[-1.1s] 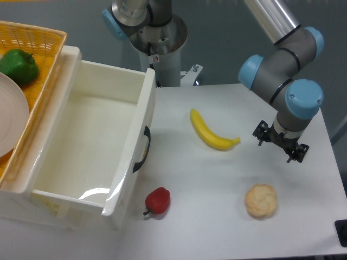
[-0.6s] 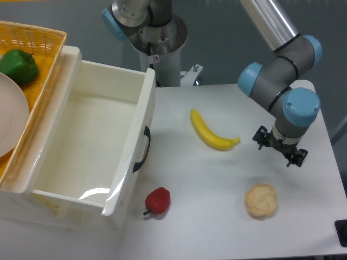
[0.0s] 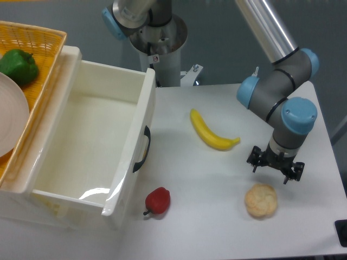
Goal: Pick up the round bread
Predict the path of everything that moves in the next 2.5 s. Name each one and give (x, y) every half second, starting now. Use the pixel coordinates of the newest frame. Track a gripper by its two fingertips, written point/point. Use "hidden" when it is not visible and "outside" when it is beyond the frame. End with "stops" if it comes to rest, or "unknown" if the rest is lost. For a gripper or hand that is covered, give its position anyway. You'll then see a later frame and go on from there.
round bread: (261, 200) (261, 200) (261, 203) (266, 197) (275, 180) (286, 155)
gripper: (285, 180)/(257, 170) (285, 189)/(257, 180) (266, 192)/(261, 191) (269, 185)/(269, 185) (279, 167)/(279, 167) (291, 141)/(291, 141)

